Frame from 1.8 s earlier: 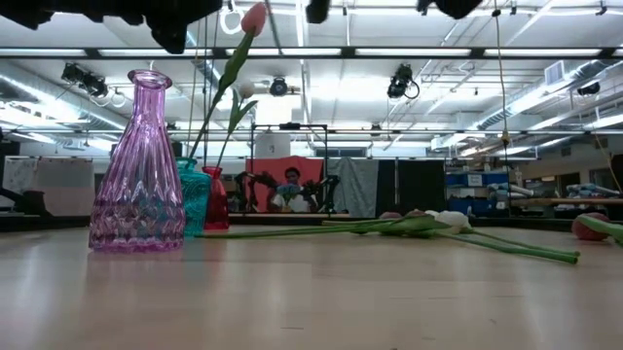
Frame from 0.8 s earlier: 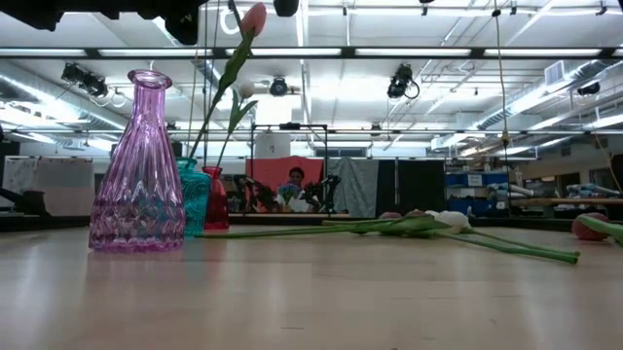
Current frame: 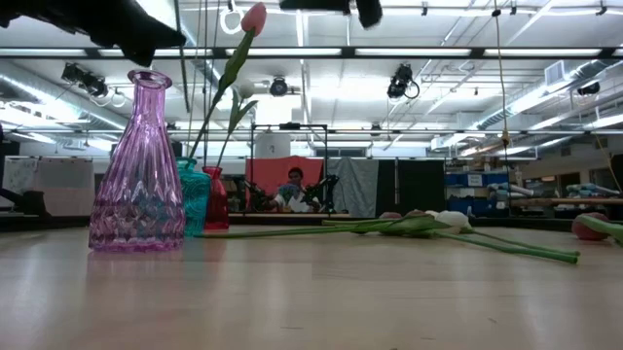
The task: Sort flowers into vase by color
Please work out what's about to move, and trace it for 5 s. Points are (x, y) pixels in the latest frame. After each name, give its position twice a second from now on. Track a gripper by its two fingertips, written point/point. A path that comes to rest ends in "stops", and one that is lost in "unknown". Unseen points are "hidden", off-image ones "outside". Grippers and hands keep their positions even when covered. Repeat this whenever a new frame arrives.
pink tulip: (178, 19) (179, 41) (184, 60) (184, 81) (187, 95) (193, 100) (202, 100) stops
robot's left gripper: (183, 40)/(183, 40) (183, 75)/(183, 75) (186, 97)/(186, 97) (184, 129)/(184, 129) (181, 144)/(181, 144) (184, 153)/(182, 151) (180, 144)/(175, 139) (167, 123)/(160, 116) (156, 109)/(148, 102) (157, 106)/(149, 96) (157, 107)/(149, 96)
robot's right gripper: outside/(283, 13) (277, 47)/(291, 60) (276, 47)/(290, 59) (277, 49)/(291, 61) (276, 47)/(290, 60) (275, 50)/(290, 63) (281, 62)/(295, 74) (308, 84)/(322, 95) (353, 116)/(365, 124) (415, 142)/(426, 154) (410, 134)/(420, 149)

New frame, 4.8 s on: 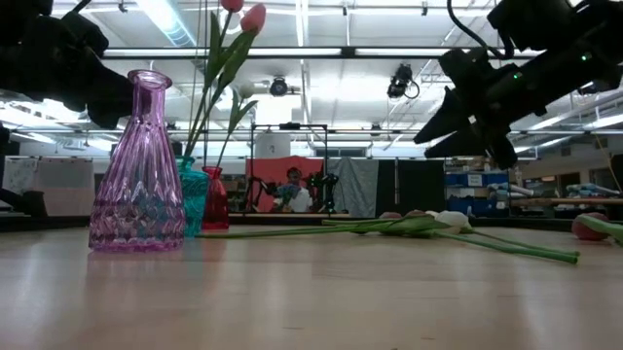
robot's left gripper: (157, 106)/(149, 96) (157, 107)/(149, 96) (154, 106)/(146, 96) (155, 81)/(146, 65) (108, 50)/(78, 18) (103, 23)/outside (100, 35)/(60, 1) (118, 42)/(85, 11) (120, 49)/(89, 19) (120, 52)/(89, 24) (120, 53)/(88, 25)
robot's right gripper: (414, 142)/(425, 156) (409, 132)/(419, 147) (409, 132)/(419, 147) (409, 132)/(418, 147) (408, 129)/(416, 144) (393, 141)/(403, 154) (378, 157)/(390, 167) (383, 162)/(398, 169) (533, 198)/(553, 194) outside outside

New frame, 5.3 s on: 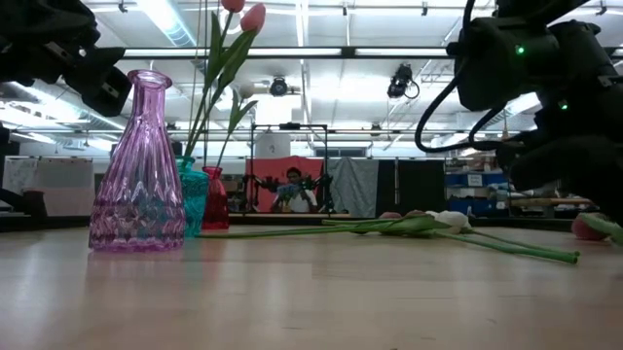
dark pink tulip: (605, 229) (561, 228) (492, 189) (419, 132) hidden hidden (177, 12) (165, 22) (160, 48) (154, 78) (153, 86)
pink tulip: (462, 230) (458, 230) (439, 228) (430, 228) stops
long-stemmed white tulip: (355, 228) (351, 229) (336, 229) stops
mauve tulip: (469, 238) (463, 238) (440, 236) stops
robot's left gripper: (120, 54)/(88, 26) (107, 30)/outside (116, 43)/(81, 15) (127, 51)/(97, 26) (139, 62)/(115, 39) (148, 54)/(123, 31) (150, 42)/(124, 17) (146, 45)/(119, 20) stops
robot's right gripper: outside outside (523, 203)/(523, 202) (421, 137)/(421, 137) (350, 51)/(350, 51) outside outside outside outside (174, 26)/(188, 46) (334, 138)/(351, 142)

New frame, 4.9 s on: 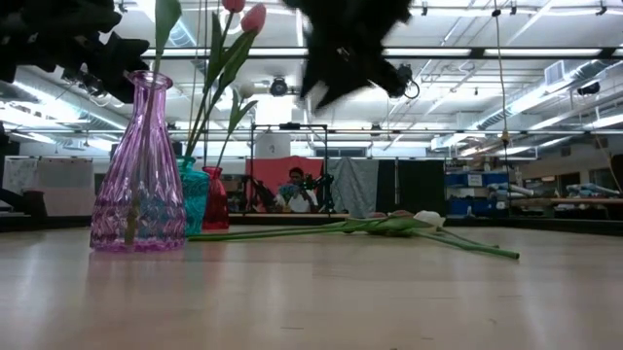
pink tulip: (428, 228) (428, 228) (428, 228) (428, 227) (401, 174) (373, 120) (330, 47) (278, 13) hidden hidden (199, 4)
long-stemmed white tulip: (336, 229) (336, 229) (335, 229) (334, 229) (329, 229) (324, 229) stops
robot's left gripper: (146, 47)/(119, 22) (144, 58)/(118, 33) (144, 59)/(118, 34) (144, 61)/(118, 36) (144, 64)/(119, 40) (152, 77)/(131, 56) (139, 50)/(110, 25) (170, 31)/(153, 10) outside outside outside
robot's right gripper: (300, 109)/(317, 117) (393, 173)/(411, 172) (447, 219)/(464, 214) (438, 239)/(453, 236) (459, 234)/(460, 233) (400, 144)/(400, 144) (312, 32)/(313, 32) outside outside outside outside

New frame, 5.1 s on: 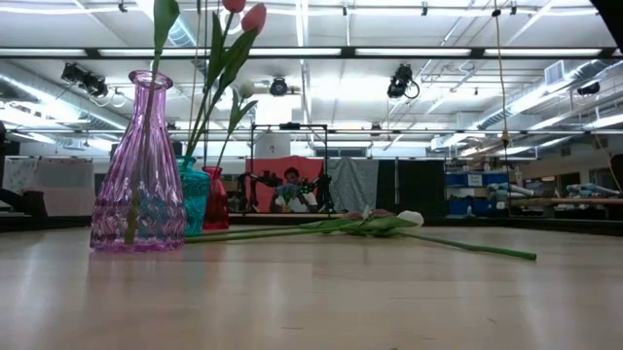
pink tulip: (199, 4) (201, 6) hidden (168, 15) (179, 24) (185, 37) (182, 55) (177, 74) (174, 88) stops
robot's left gripper: outside outside outside outside (194, 3)/(194, 2) (195, 31)/(195, 30) (192, 62)/(192, 61) (192, 86)/(191, 83) (192, 115)/(188, 103) (190, 124)/(189, 115) (177, 141)/(174, 134)
robot's right gripper: outside outside outside outside outside outside outside (301, 35)/(310, 47) (301, 35)/(310, 48) (330, 84)/(340, 93) (344, 110)/(355, 119)

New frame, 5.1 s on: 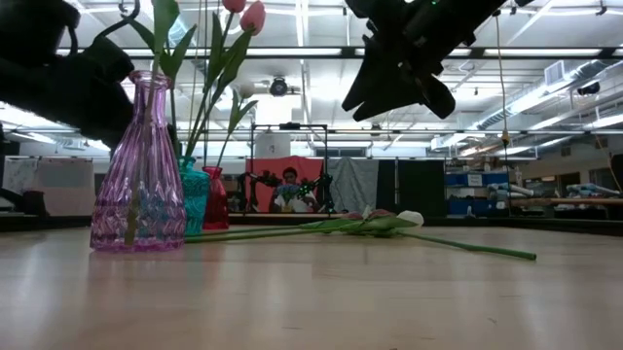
pink tulip: (171, 89) (151, 89) (153, 89) stops
small white tulip: (364, 224) (364, 224) (364, 224) (364, 224) (364, 224) (364, 224) (364, 224) (362, 224) (346, 209) (324, 150) (323, 88)
robot's left gripper: (176, 141)/(172, 135) (171, 135)/(164, 126) (173, 120)/(168, 112) (168, 137)/(163, 130) (168, 138)/(163, 131) (168, 138)/(163, 131) (168, 138)/(163, 131) (168, 138)/(163, 131) (168, 138)/(163, 131) (173, 114)/(166, 104) (165, 87)/(158, 77)
robot's right gripper: (345, 109)/(355, 119) (331, 125)/(343, 135) (339, 153)/(351, 159) (352, 171)/(364, 177) (361, 217)/(376, 224) (356, 220)/(370, 227) (348, 216)/(364, 223) (354, 228)/(365, 233) (357, 232)/(358, 233) (333, 151)/(333, 152) (331, 85)/(331, 86)

